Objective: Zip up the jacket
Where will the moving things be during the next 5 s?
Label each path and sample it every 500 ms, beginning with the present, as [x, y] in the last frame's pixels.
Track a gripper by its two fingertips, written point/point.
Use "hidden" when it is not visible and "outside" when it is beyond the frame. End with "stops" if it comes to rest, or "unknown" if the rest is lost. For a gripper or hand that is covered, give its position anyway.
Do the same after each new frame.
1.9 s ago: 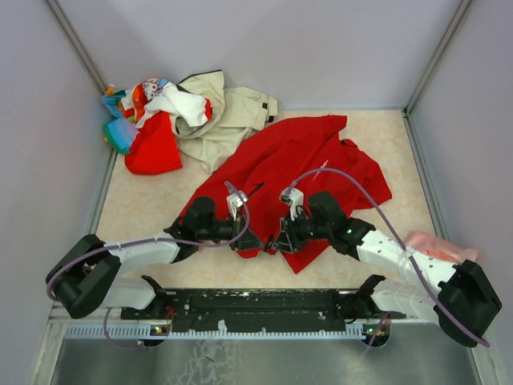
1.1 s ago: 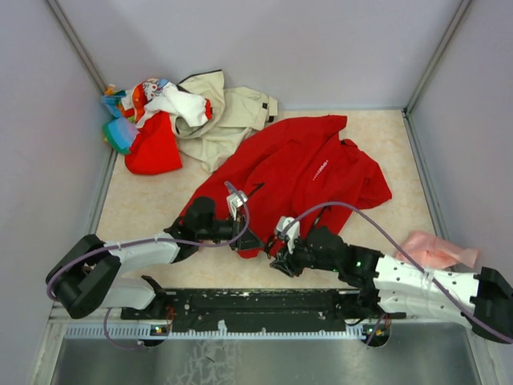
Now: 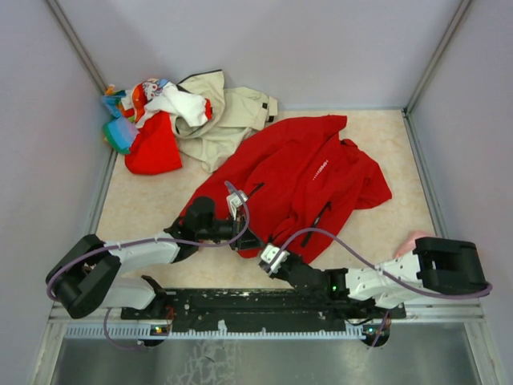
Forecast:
robot's right gripper: [267, 253]/[272, 247] [267, 250]/[270, 246] [270, 245]/[270, 245] [270, 245]/[270, 245] [277, 242]/[277, 242] [277, 241]/[278, 240] [263, 257]/[269, 248] [264, 253]/[270, 246] [273, 247]/[274, 246] stops

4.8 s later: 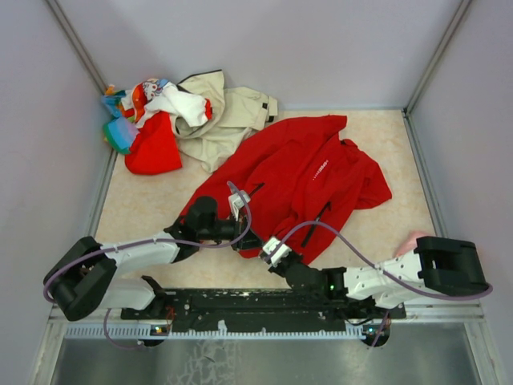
robot's right gripper: [270, 246]/[272, 244] [269, 246]/[269, 246] [276, 242]/[276, 242] [276, 239]/[276, 239] [269, 256]/[273, 249] [265, 261]/[272, 250] [273, 253]/[275, 250] [273, 251]/[275, 248] [271, 253]/[276, 247] [274, 247]/[276, 245] [271, 253]/[276, 247]

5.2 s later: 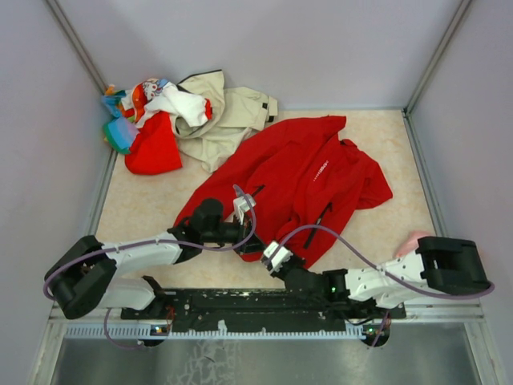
robot's left gripper: [268, 248]/[268, 248] [268, 248]/[268, 248] [268, 248]/[268, 248] [268, 248]/[268, 248] [270, 245]/[270, 245] [267, 242]/[267, 243] [247, 239]/[254, 242] [250, 243]/[254, 244] [253, 245]/[253, 245] [254, 249]/[254, 249] [251, 248]/[251, 248]
robot's right gripper: [272, 254]/[277, 249] [269, 258]/[275, 253] [266, 254]/[271, 250] [271, 251]/[271, 251] [276, 248]/[276, 248] [271, 247]/[271, 247] [260, 248]/[260, 248] [256, 246]/[256, 246] [259, 244]/[259, 244] [268, 235]/[268, 235] [268, 235]/[268, 235]

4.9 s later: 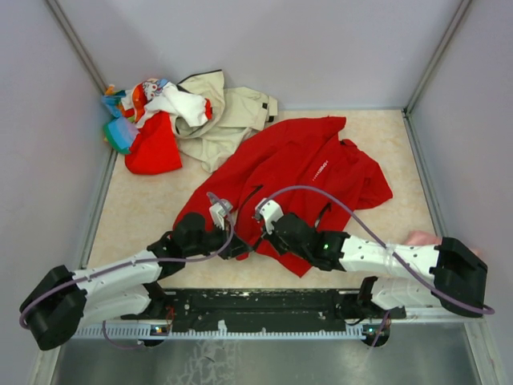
red jacket: [290, 187] [289, 188] [288, 188] [287, 188] [283, 185] [279, 182] [277, 183] [280, 193] [281, 194] [280, 193] [281, 187]
robot's left gripper: [252, 249]/[252, 249] [242, 236]/[251, 240] [243, 232]/[252, 234] [248, 233]/[248, 233] [238, 223]/[238, 223] [226, 142]/[226, 142] [227, 187]/[227, 187] [234, 250]/[234, 250] [231, 252]/[231, 252] [227, 247]/[227, 247] [217, 219]/[217, 219]
robot's right gripper: [269, 235]/[269, 235] [263, 229]/[263, 229] [255, 230]/[255, 230] [259, 218]/[259, 218] [267, 204]/[267, 204] [280, 130]/[280, 130] [270, 158]/[278, 151] [261, 189]/[279, 181] [271, 197]/[292, 196] [283, 196]/[295, 198] [283, 180]/[283, 180]

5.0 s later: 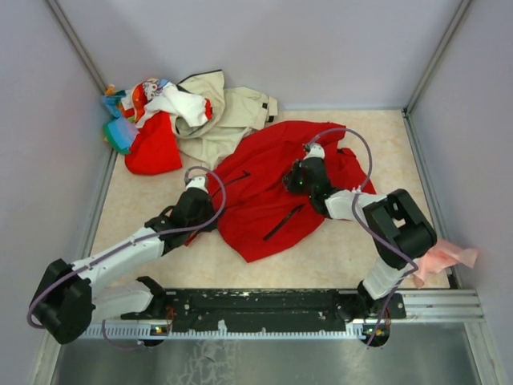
red jacket: [281, 187] [280, 190] [281, 201] [284, 202] [283, 203] [283, 203] [283, 202] [281, 199] [268, 186] [264, 185] [268, 192]
robot's left gripper: [216, 217]/[216, 217] [219, 226]/[219, 226] [221, 244]/[222, 243] [213, 240]/[223, 237] [212, 254]/[222, 249] [210, 263]/[221, 255] [222, 254]/[229, 249] [222, 223]/[222, 223] [208, 120]/[208, 120] [226, 185]/[226, 185] [231, 243]/[231, 243]
robot's right gripper: [283, 179]/[283, 179] [295, 193]/[295, 193] [303, 219]/[303, 219] [304, 223]/[304, 223] [304, 222]/[304, 222] [304, 221]/[304, 221] [304, 221]/[304, 221] [302, 208]/[302, 208] [315, 110]/[315, 110] [310, 151]/[311, 151] [287, 177]/[297, 178]

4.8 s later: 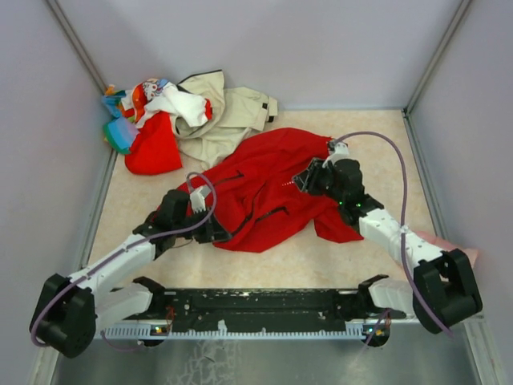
red jacket: [269, 192] [268, 193] [268, 192] [275, 185] [278, 189] [274, 194] stops
robot's left gripper: [231, 237]/[231, 237] [227, 247]/[227, 247] [223, 246]/[223, 246] [224, 205]/[224, 205] [224, 212]/[224, 212] [225, 249]/[225, 249] [225, 248]/[225, 248] [225, 246]/[225, 246] stops
robot's right gripper: [293, 178]/[299, 178] [282, 177]/[297, 181] [287, 175]/[291, 177] [313, 147]/[313, 147] [325, 179]/[325, 179] [324, 227]/[329, 229] [320, 174]/[330, 178] [307, 172]/[318, 178] [300, 167]/[309, 172] [303, 153]/[304, 154] [305, 156]/[305, 156]

